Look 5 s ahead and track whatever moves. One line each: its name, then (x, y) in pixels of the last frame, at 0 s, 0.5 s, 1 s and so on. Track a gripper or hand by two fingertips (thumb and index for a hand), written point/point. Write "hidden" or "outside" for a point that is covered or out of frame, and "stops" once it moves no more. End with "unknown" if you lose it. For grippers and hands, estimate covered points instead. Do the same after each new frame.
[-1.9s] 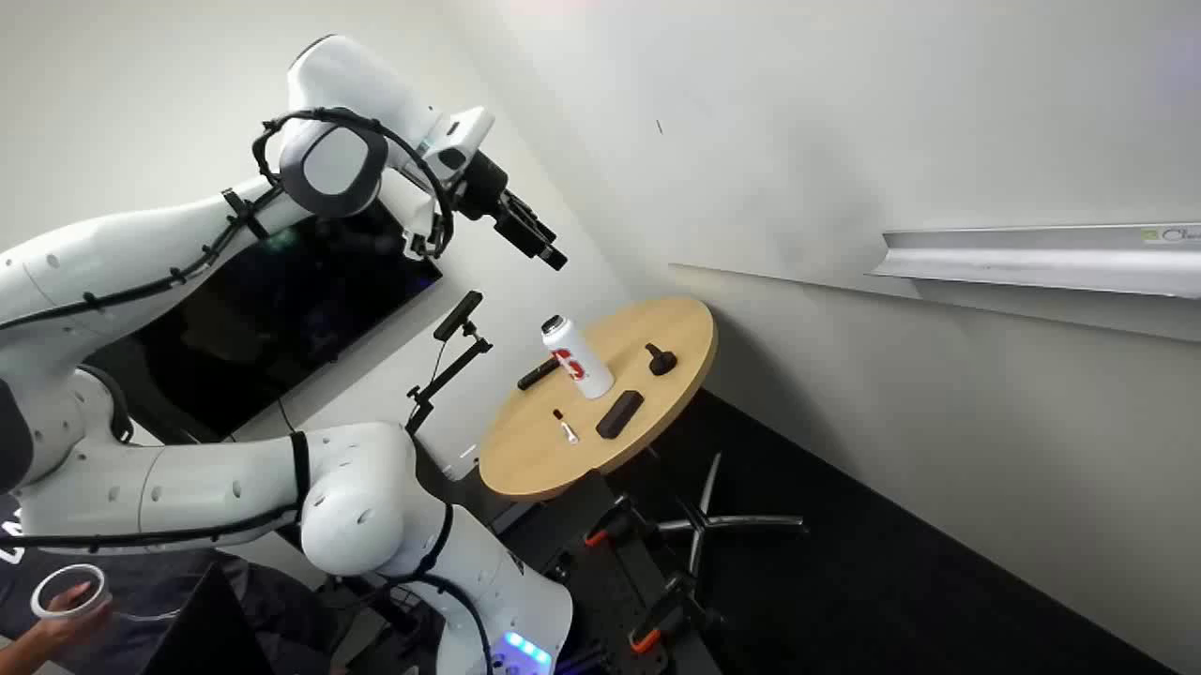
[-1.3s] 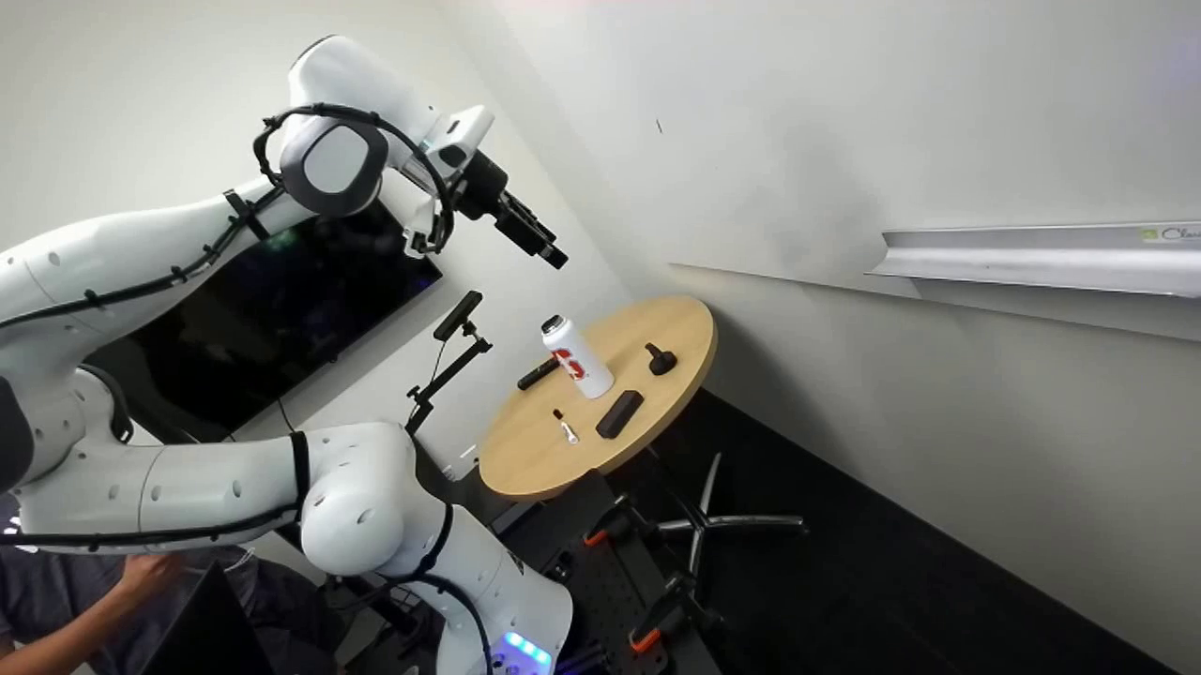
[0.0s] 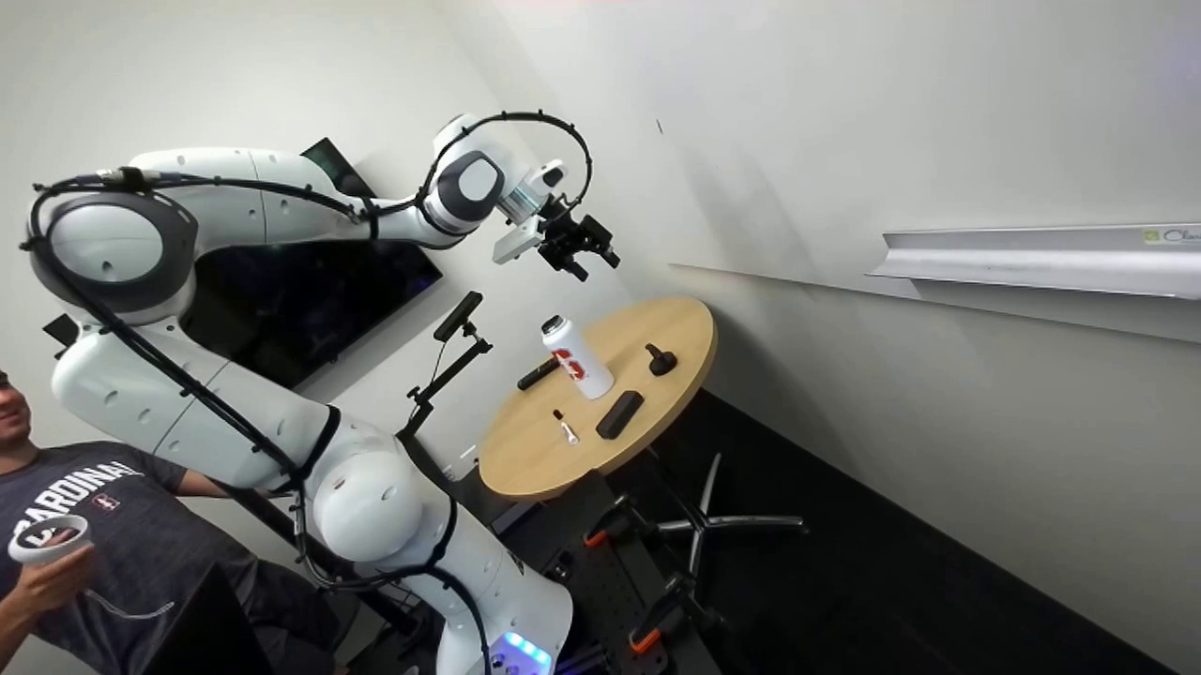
black bottle lid: (661, 358) (661, 358) (661, 358) (661, 358) (661, 358) (661, 358) (661, 358) (661, 358) (657, 355) (625, 332) (582, 315)
human hand: (60, 542)/(92, 547) (78, 540)/(111, 542) (96, 538)/(129, 537) (114, 537)/(147, 534) (128, 557)/(154, 553) (143, 555)/(169, 551) (152, 555)/(178, 550) (147, 556)/(173, 552) (98, 531)/(130, 526) (30, 480)/(57, 480) (5, 477)/(27, 479)
gripper: (617, 264)/(587, 277) (620, 276)/(588, 293) (644, 305)/(612, 327) (651, 314)/(620, 335) (653, 319)/(623, 341) (658, 333)/(628, 354) (662, 336)/(633, 356) (664, 345)/(644, 358) (658, 350)/(652, 354) (629, 324)/(623, 329) (572, 295)/(566, 301)

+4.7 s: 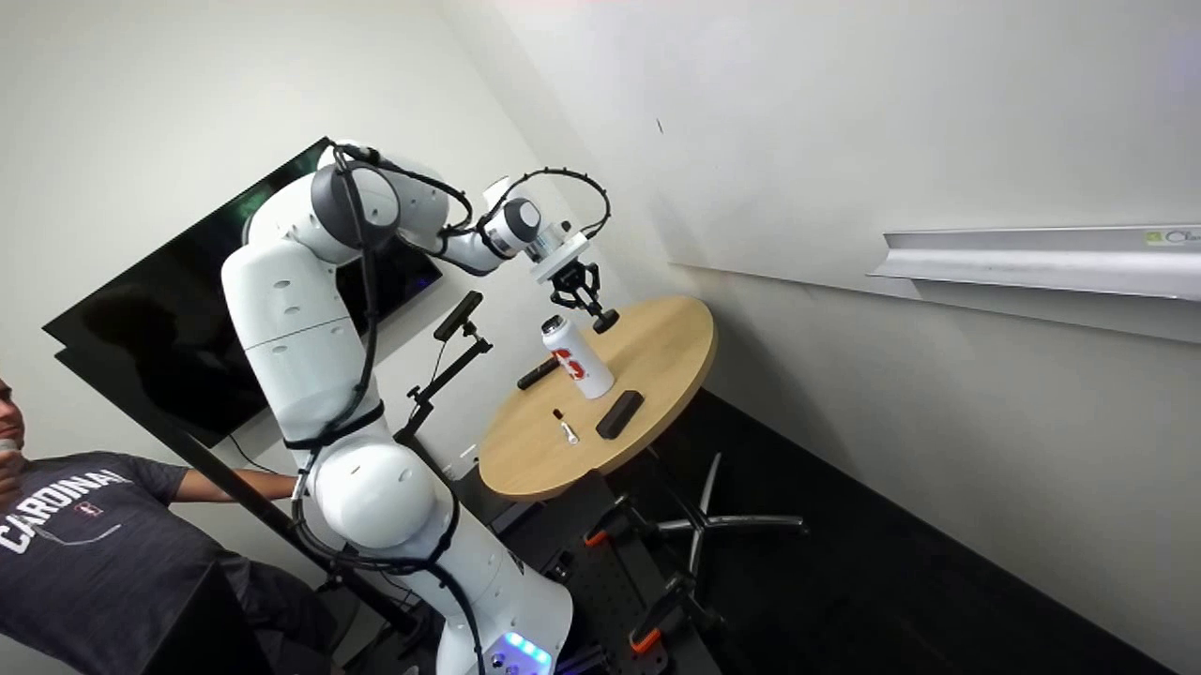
black bottle lid: (602, 317) (564, 313) (525, 309) (528, 305) (531, 301) (533, 300) (536, 306) (541, 312) stops
human hand: (4, 456)/(24, 459) (6, 495)/(29, 497) (8, 534)/(34, 534) (33, 533)/(60, 533) (58, 532)/(86, 532) (76, 535)/(103, 535) (77, 546)/(102, 546) (78, 547)/(104, 547) (80, 547)/(106, 547) (78, 547)/(102, 544) (56, 537)/(79, 531)
gripper: (600, 309)/(594, 314) (553, 291)/(547, 296) (523, 301)/(518, 306) (523, 302)/(517, 307) (518, 288)/(513, 293) (532, 294)/(526, 298) (533, 297)/(527, 302) (538, 304)/(532, 308) (540, 306)/(534, 310) stops

